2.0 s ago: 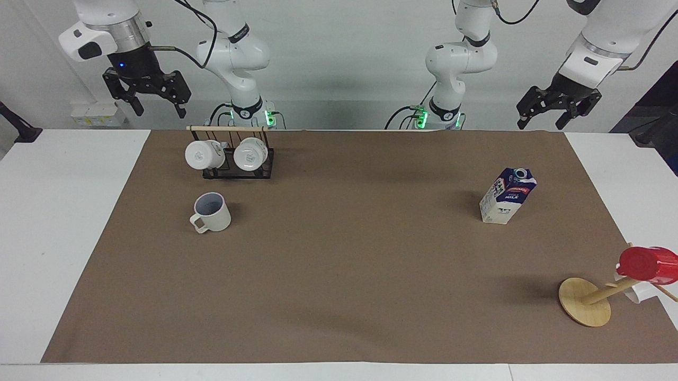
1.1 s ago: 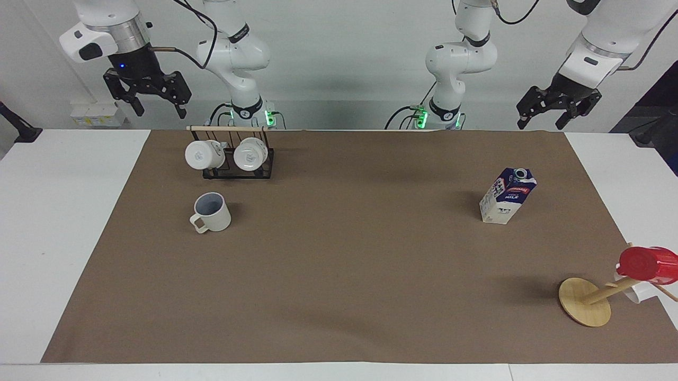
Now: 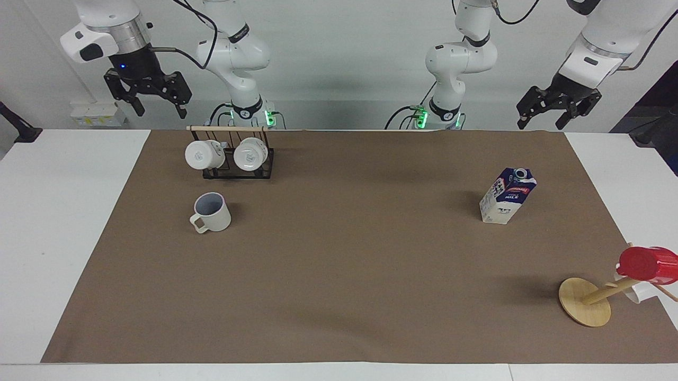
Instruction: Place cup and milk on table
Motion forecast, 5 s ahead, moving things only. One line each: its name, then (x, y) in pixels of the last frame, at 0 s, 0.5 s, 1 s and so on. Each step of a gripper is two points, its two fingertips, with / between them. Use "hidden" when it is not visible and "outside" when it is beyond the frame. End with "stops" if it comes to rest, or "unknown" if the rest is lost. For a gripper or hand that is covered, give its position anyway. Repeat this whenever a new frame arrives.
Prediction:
robot's right gripper: (143, 113)/(182, 116) (143, 113)/(182, 116) (143, 113)/(182, 116) (144, 114)/(183, 116) (150, 116)/(189, 118) (154, 128)/(192, 130) (180, 162)/(215, 162) (197, 192)/(228, 192) (208, 203)/(238, 203) (212, 211)/(241, 211) (219, 213)/(237, 213)

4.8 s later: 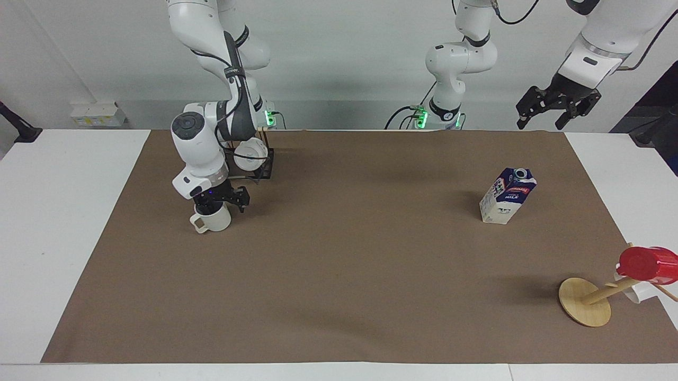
white mug with dark inside: (212, 213) (213, 214) (215, 215) (240, 206) (284, 202) (323, 201) (342, 201) stops
robot's left gripper: (522, 127)/(558, 126) (522, 126)/(559, 127) (523, 125)/(560, 128) (522, 132)/(559, 134) (512, 148)/(546, 150) (511, 163)/(544, 164) (505, 179)/(536, 179) (506, 182)/(529, 183) stops
robot's right gripper: (213, 211)/(241, 211) (226, 213)/(231, 213) (229, 216)/(230, 216) (254, 206)/(256, 206) (304, 201)/(306, 201) (340, 202)/(341, 203) (355, 203)/(357, 204) (358, 205)/(360, 205) (356, 207)/(358, 207) stops

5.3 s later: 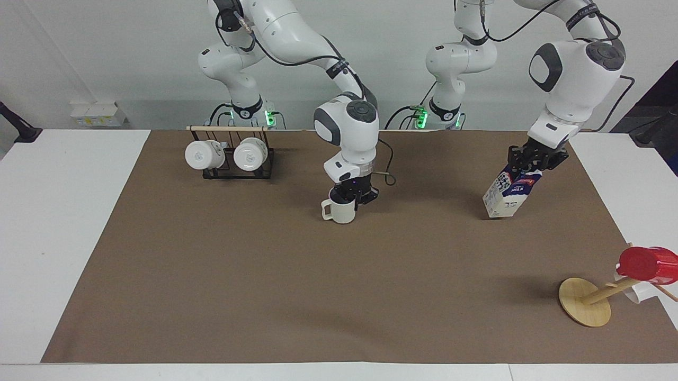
blue and white milk carton: (512, 189) (511, 183) (484, 182) (420, 176) (389, 184) (388, 193) stops
robot's left gripper: (515, 176)/(531, 177) (514, 170)/(530, 170) (486, 169)/(502, 169) (420, 162)/(435, 162) (387, 170)/(400, 170) (386, 183)/(398, 183) (379, 180)/(407, 180) (412, 148)/(446, 149) (482, 141)/(518, 144) (500, 127)/(538, 127) (502, 126)/(540, 126)
robot's right gripper: (354, 209)/(355, 210) (343, 207)/(364, 212) (318, 198)/(348, 205) (276, 179)/(308, 186) (219, 171)/(253, 176) (178, 150)/(214, 154) (148, 133)/(186, 137) (137, 116)/(176, 120) stops

